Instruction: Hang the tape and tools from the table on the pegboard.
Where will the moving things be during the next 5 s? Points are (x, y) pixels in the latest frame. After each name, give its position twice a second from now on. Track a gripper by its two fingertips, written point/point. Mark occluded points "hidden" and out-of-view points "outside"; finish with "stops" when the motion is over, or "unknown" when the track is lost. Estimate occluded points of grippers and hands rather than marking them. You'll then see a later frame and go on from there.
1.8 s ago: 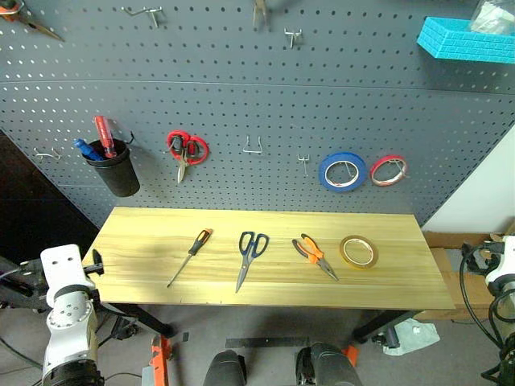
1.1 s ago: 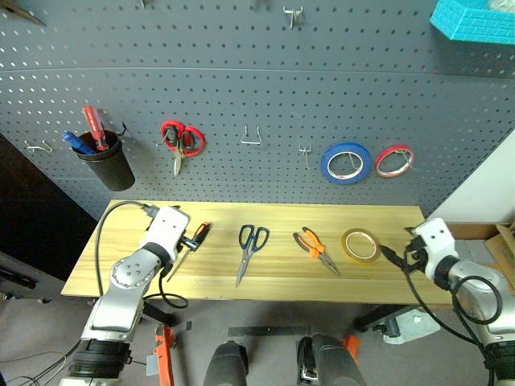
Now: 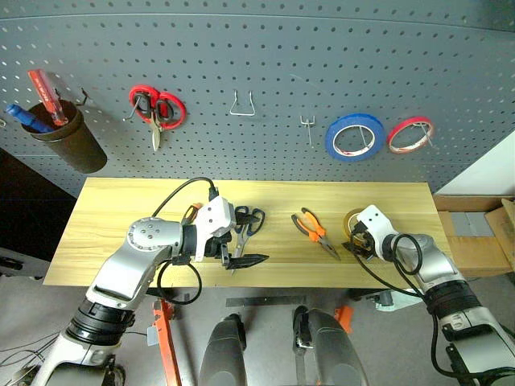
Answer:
yellow tape roll: (364, 227) (368, 224) (342, 196) (314, 161) (310, 150) (299, 144) (293, 140) (292, 140) stops
orange-handled pliers: (315, 231) (317, 231) (315, 230) (313, 231) (312, 231) (311, 230) (309, 229) (306, 229) (305, 228) (297, 218) (273, 197)
blue-handled scissors: (245, 232) (246, 232) (244, 232) (241, 233) (241, 233) (240, 233) (238, 233) stops
black and orange screwdriver: (181, 229) (183, 228) (181, 228) (177, 230) (176, 230) (176, 231) (174, 231) hidden hidden hidden (171, 233)
left gripper: (260, 219)/(270, 257) (246, 229)/(253, 269) (231, 216)/(242, 253) (230, 199)/(243, 235) (230, 198)/(243, 232) (224, 202)/(238, 235) (227, 222)/(235, 258) (224, 227)/(231, 262) (222, 228)/(229, 263) (209, 210)/(225, 240) (192, 196)/(218, 223)
right gripper: (344, 244)/(369, 228) (357, 240)/(367, 234) (324, 220)/(330, 212) (296, 188)/(300, 179) (293, 176)/(297, 166) (291, 201)/(311, 176) (295, 228)/(324, 208) (300, 238)/(321, 223) (303, 235)/(314, 227) (291, 228)/(303, 219) (260, 205)/(283, 192)

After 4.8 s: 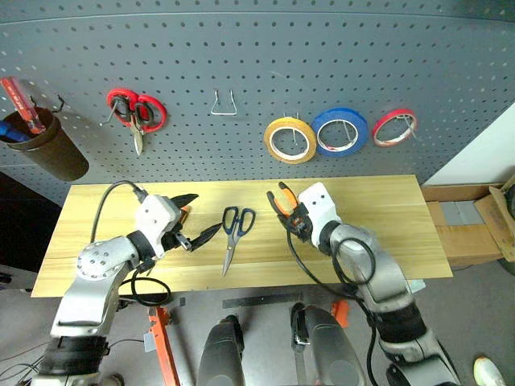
yellow tape roll: (290, 141) hidden hidden hidden hidden (311, 140) (318, 139) (315, 139) (312, 139) stops
orange-handled pliers: (291, 211) (247, 135) (201, 56) (192, 27) (205, 45) (223, 70) (246, 82) (258, 89) (263, 94) stops
blue-handled scissors: (235, 234) (236, 234) (238, 233) (240, 232) (242, 231) (244, 230) (251, 228) (250, 228) (248, 229) (248, 229) (244, 227)
black and orange screwdriver: (171, 233) (172, 233) (174, 232) (176, 230) (178, 229) (181, 227) (188, 223) (188, 223) stops
left gripper: (199, 195)/(222, 223) (182, 193)/(211, 217) (173, 185)/(205, 209) (178, 170)/(211, 194) (181, 168)/(213, 192) (183, 168)/(214, 193) (183, 168)/(214, 193) (190, 187)/(219, 209) (207, 215)/(235, 230) (228, 237)/(253, 243) (237, 238)/(245, 239)
right gripper: (282, 223)/(297, 212) (229, 147)/(259, 127) (180, 71)/(218, 44) (171, 44)/(206, 16) (189, 63)/(219, 38) (204, 84)/(234, 58) (223, 94)/(261, 63) (266, 132)/(296, 99) (291, 184)/(312, 150) (291, 226)/(307, 192) (290, 231)/(306, 197)

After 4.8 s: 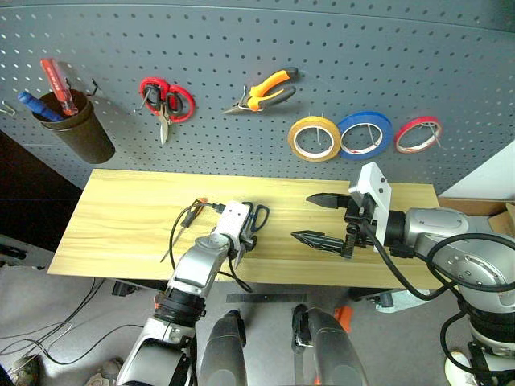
blue-handled scissors: (248, 229) (235, 222) (221, 213) (200, 173) (150, 121) (145, 125) (151, 130) (158, 122) (152, 121) (153, 122) (159, 122)
black and orange screwdriver: (186, 225) hidden hidden (183, 225) (182, 226) (183, 225) (182, 226) (182, 226) (181, 226) (169, 226) (152, 219)
left gripper: (235, 239)/(252, 242) (229, 232)/(236, 234) (215, 223)/(221, 225) (192, 186)/(199, 189) (147, 142)/(160, 144) (144, 149)/(156, 150) (150, 153)/(163, 154) (130, 204)/(172, 203) (172, 211)/(194, 215) (165, 213)/(179, 216) (151, 208)/(160, 210)
right gripper: (291, 233)/(306, 199) (290, 226)/(306, 191) (289, 217)/(306, 182) (281, 211)/(297, 169) (271, 209)/(285, 162) (268, 197)/(283, 151) (267, 194)/(283, 149) (270, 195)/(286, 152) (270, 210)/(287, 174) (272, 206)/(290, 171) (273, 201)/(293, 166)

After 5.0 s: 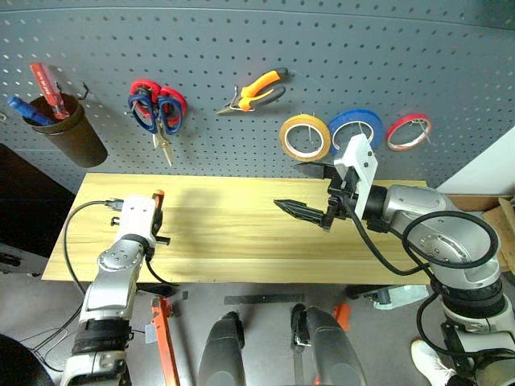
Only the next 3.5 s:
yellow tape roll: (305, 138) (310, 138) (317, 142) (318, 142) (313, 141) (308, 141) (306, 144) (310, 149)
orange-handled pliers: (253, 93) (259, 93) (268, 96) (269, 96) (264, 97) (261, 100) (259, 104) (265, 109)
blue-handled scissors: (159, 122) (162, 121) (168, 118) (169, 120) (167, 121) (164, 121) (167, 125) (177, 129)
black and orange screwdriver: (152, 219) (93, 167) (10, 39) (29, 29) (64, 82) (78, 93) (82, 98) (97, 102)
left gripper: (151, 208)/(160, 210) (87, 162)/(102, 162) (6, 31)/(23, 31) (15, 5)/(32, 3) (4, 28)/(57, 20) (36, 32)/(87, 33) (116, 120)/(174, 131) (154, 201)/(198, 204)
right gripper: (273, 201)/(293, 166) (265, 207)/(276, 158) (262, 197)/(270, 147) (261, 195)/(271, 146) (261, 188)/(273, 140) (270, 195)/(283, 151) (284, 206)/(298, 167) (287, 211)/(304, 175)

